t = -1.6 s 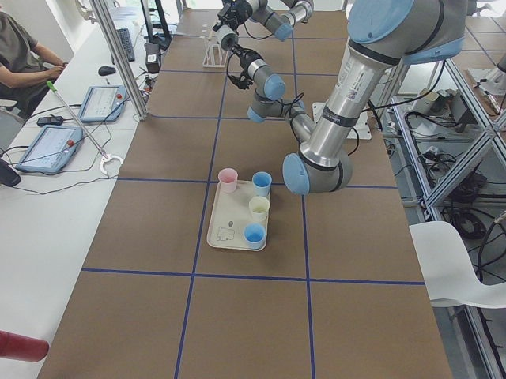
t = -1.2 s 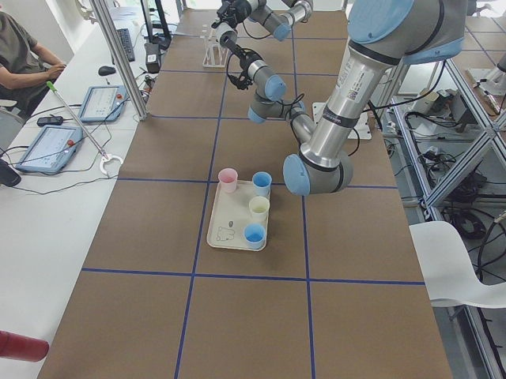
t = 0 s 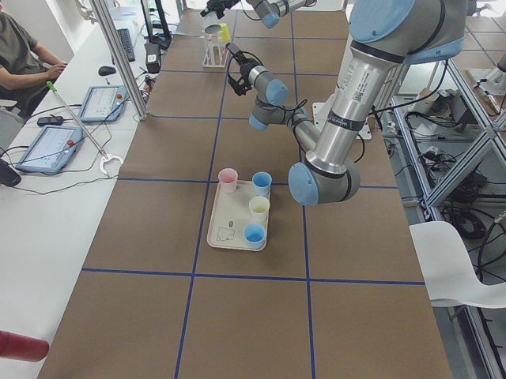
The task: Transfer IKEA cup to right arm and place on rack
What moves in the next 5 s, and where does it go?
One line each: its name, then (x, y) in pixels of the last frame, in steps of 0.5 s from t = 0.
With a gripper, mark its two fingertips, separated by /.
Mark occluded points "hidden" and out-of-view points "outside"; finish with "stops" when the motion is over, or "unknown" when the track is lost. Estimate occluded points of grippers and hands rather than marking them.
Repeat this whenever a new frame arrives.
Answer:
grey cup: (211, 24) (214, 16) (217, 8) (219, 12) (220, 18) (220, 21) (221, 24) (220, 28) stops
robot's left gripper: (237, 60)/(228, 45) (236, 58)/(230, 37) (233, 67)/(229, 44) (228, 75)/(226, 52) (228, 76)/(225, 52) (228, 77)/(225, 53) stops
robot's right gripper: (202, 17)/(205, 23) (209, 11)/(211, 12) (210, 4)/(213, 1) (211, 10)/(215, 4) (213, 20)/(217, 13) (213, 22)/(216, 15) (212, 22)/(216, 16) (212, 25)/(215, 18) stops

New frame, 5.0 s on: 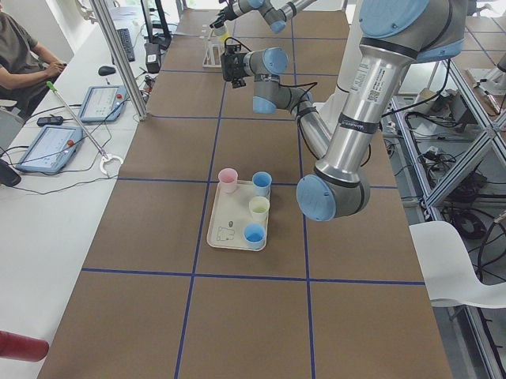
robot's left gripper: (228, 80)/(225, 56) (228, 80)/(225, 56) (228, 80)/(225, 56) (226, 93)/(226, 70) (229, 124)/(231, 103) (226, 147)/(232, 129) (223, 168)/(231, 152) (217, 183)/(226, 169) (218, 186)/(226, 174) (222, 189)/(229, 178) (225, 185)/(226, 183)
robot's right gripper: (211, 28)/(215, 21) (211, 29)/(215, 22) (212, 29)/(216, 20) (214, 26)/(217, 17) (221, 22)/(223, 15) (224, 24)/(226, 21) (221, 22)/(225, 24) (216, 23)/(221, 28) stops

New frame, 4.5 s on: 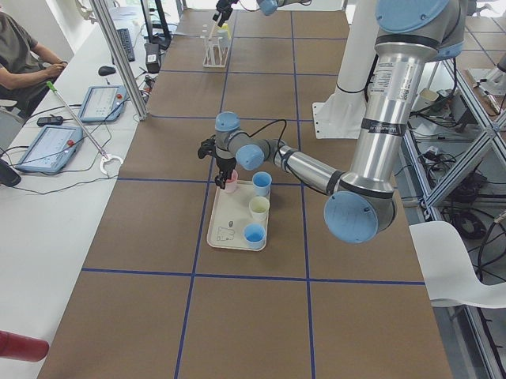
pink cup: (229, 181) (221, 179) (213, 171) (203, 143) (195, 117) (196, 95) (201, 76) (207, 57) (211, 48) (216, 44) (220, 40)
robot's left gripper: (222, 189)/(229, 178) (225, 185)/(226, 183) (209, 181)/(209, 181) (196, 153)/(196, 152) (201, 120)/(201, 119) (202, 100)/(202, 100) (209, 81)/(208, 80) (214, 59)/(214, 58) (222, 51)/(222, 51) (225, 47)/(224, 46) (228, 45)/(227, 45)
robot's right gripper: (215, 22)/(220, 28) (215, 21)/(219, 27) (215, 19)/(219, 26) (213, 17)/(219, 25) (213, 16)/(218, 26) (214, 17)/(219, 31) (216, 19)/(221, 35) (217, 24)/(222, 42) stops

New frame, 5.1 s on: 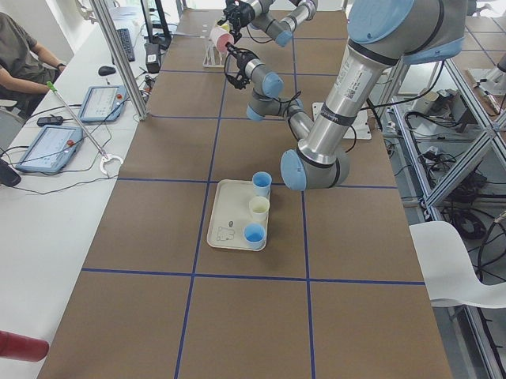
pink cup: (221, 39) (223, 38) (224, 38) (224, 37) (224, 37) (224, 36) (222, 34) (221, 32) (216, 28) (211, 24) (212, 23)
robot's left gripper: (228, 44)/(228, 44) (229, 42)/(229, 42) (230, 41)/(230, 41) (231, 41)/(230, 41) (231, 42)/(230, 41) (231, 42)/(230, 41) (234, 45)/(228, 38) (237, 50)/(226, 38) (236, 55)/(227, 40) (235, 59)/(229, 40) (238, 70)/(235, 47)
robot's right gripper: (219, 26)/(224, 44) (220, 27)/(224, 45) (220, 27)/(224, 45) (219, 28)/(223, 45) (218, 28)/(222, 44) (217, 30)/(220, 44) (216, 29)/(219, 43) (209, 22)/(212, 35) (204, 23)/(207, 31) (204, 21)/(206, 23) (207, 19)/(209, 15)

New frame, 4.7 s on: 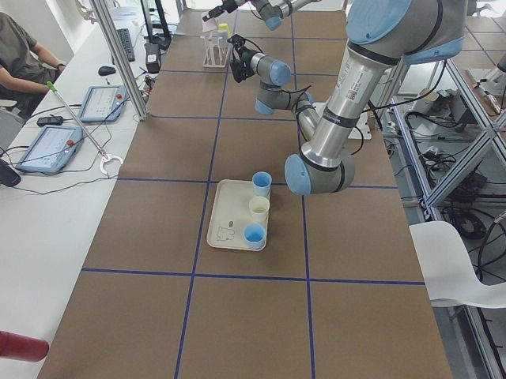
pink cup: (210, 23) (213, 23) (216, 25) (218, 28) (220, 31) (221, 35) (222, 40) (222, 45) stops
robot's left gripper: (235, 62)/(230, 42) (239, 72)/(237, 49) (240, 76)/(238, 54) (241, 79)/(239, 56) (241, 82)/(239, 59) (241, 83)/(239, 60) (241, 83)/(239, 61) (241, 84)/(239, 61) (234, 93)/(233, 70) (221, 126)/(224, 103) (224, 171)/(232, 151)
robot's right gripper: (205, 20)/(207, 20) (208, 19)/(211, 15) (212, 23)/(214, 19) (215, 28)/(217, 22) (216, 32)/(218, 25) (216, 35)/(217, 28) (215, 36)/(217, 28) (216, 37)/(218, 27) (220, 34)/(221, 25) (224, 35)/(224, 29) (224, 36)/(226, 34)

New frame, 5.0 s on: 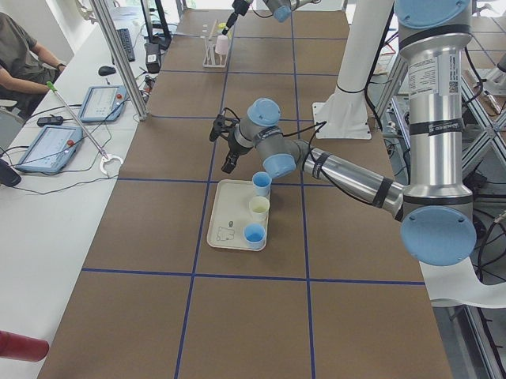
blue cup: (254, 236) (254, 236) (254, 236) (254, 236) (254, 236) (254, 236) (254, 236) (254, 237) (256, 235) (242, 227) (219, 202)
robot's left gripper: (223, 167)/(230, 147) (227, 211)/(239, 192) (225, 242)/(240, 224) (228, 251)/(242, 232) (231, 253)/(246, 235) (236, 251)/(250, 232) (239, 252)/(254, 233) (243, 251)/(255, 235) (249, 244)/(252, 241) (240, 233)/(240, 232) (202, 213)/(202, 212)
robot's right gripper: (224, 35)/(225, 34) (227, 40)/(229, 40) (229, 42)/(231, 43) stops

